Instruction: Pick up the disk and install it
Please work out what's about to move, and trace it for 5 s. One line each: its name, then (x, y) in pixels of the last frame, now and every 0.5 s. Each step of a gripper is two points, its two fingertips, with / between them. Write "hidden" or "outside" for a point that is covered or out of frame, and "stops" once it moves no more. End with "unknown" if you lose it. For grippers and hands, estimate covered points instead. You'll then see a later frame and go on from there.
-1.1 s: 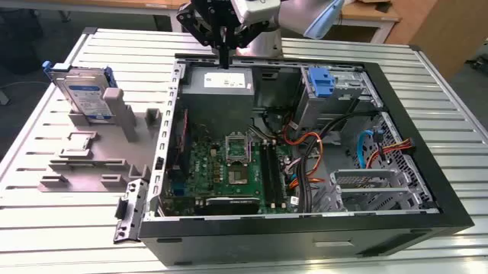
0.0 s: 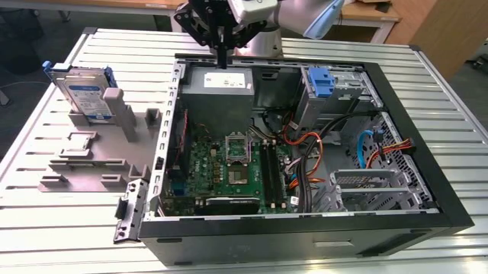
gripper: (223, 66)/(223, 66) (222, 66)/(222, 66) (220, 66)/(219, 66) (218, 66)/(218, 66) (214, 66)/(214, 66) (211, 66)/(211, 66) (207, 66)/(207, 66) (205, 66)/(205, 66) (201, 66)/(201, 66) (197, 66)/(197, 66) (193, 65)/(193, 65)

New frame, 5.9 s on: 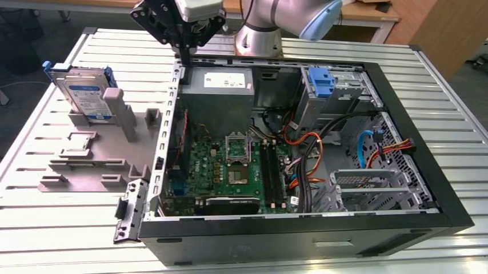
gripper: (189, 65)/(189, 65) (187, 65)/(187, 65) (184, 65)/(184, 65) (181, 65)/(181, 65) (178, 65)/(178, 65) (176, 65)/(175, 65) (173, 65)/(173, 65) (171, 65)/(170, 65) (168, 65)/(168, 64) (166, 64)/(166, 64) (164, 64)/(163, 64)

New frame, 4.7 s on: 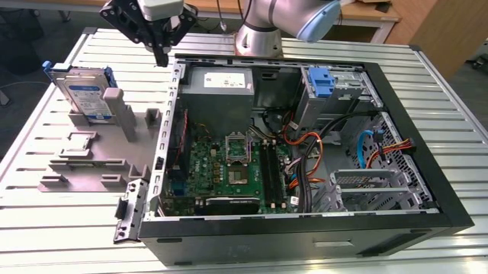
gripper: (165, 64)/(165, 64) (163, 64)/(162, 64) (160, 64)/(160, 64) (158, 64)/(158, 64) (156, 64)/(156, 64) (154, 64)/(153, 64) (151, 64)/(151, 64) (149, 64)/(149, 64) (146, 64)/(146, 64) stops

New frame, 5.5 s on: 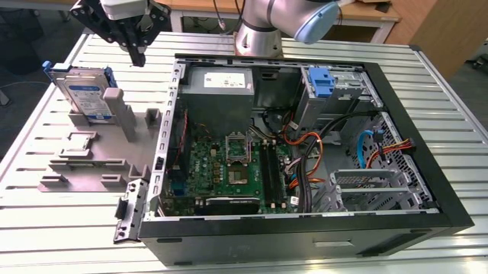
gripper: (142, 64)/(142, 64) (141, 64)/(140, 64) (139, 64)/(139, 64) (137, 64)/(137, 64) (136, 64)/(136, 64) (134, 64)/(133, 64) (131, 64)/(130, 64) (127, 64)/(127, 64) (125, 64)/(125, 64) (122, 64)/(121, 64) (118, 64)/(118, 64)

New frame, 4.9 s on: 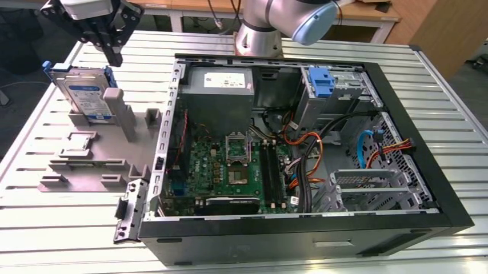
gripper: (119, 64)/(118, 64) (115, 64)/(115, 64) (114, 64)/(114, 64) (112, 63)/(112, 63) (109, 62)/(109, 62) (106, 62)/(106, 62) (104, 62)/(104, 62) (101, 62)/(101, 62) (96, 62)/(96, 62) (90, 62)/(90, 62) (85, 62)/(85, 62)

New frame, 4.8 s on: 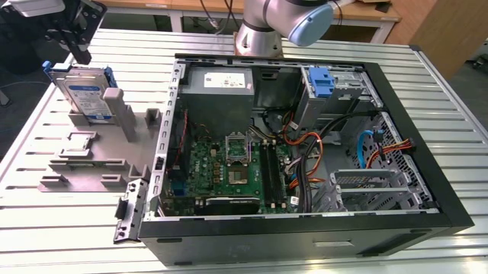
gripper: (87, 62)/(87, 62) (82, 62)/(82, 62) (78, 62)/(78, 62) (76, 61)/(76, 61) (76, 60)/(76, 60) (71, 58)/(71, 58) (67, 57)/(67, 57) (63, 57)/(63, 57) (58, 57)/(58, 57) (53, 56)/(53, 56) (51, 56)/(51, 56)

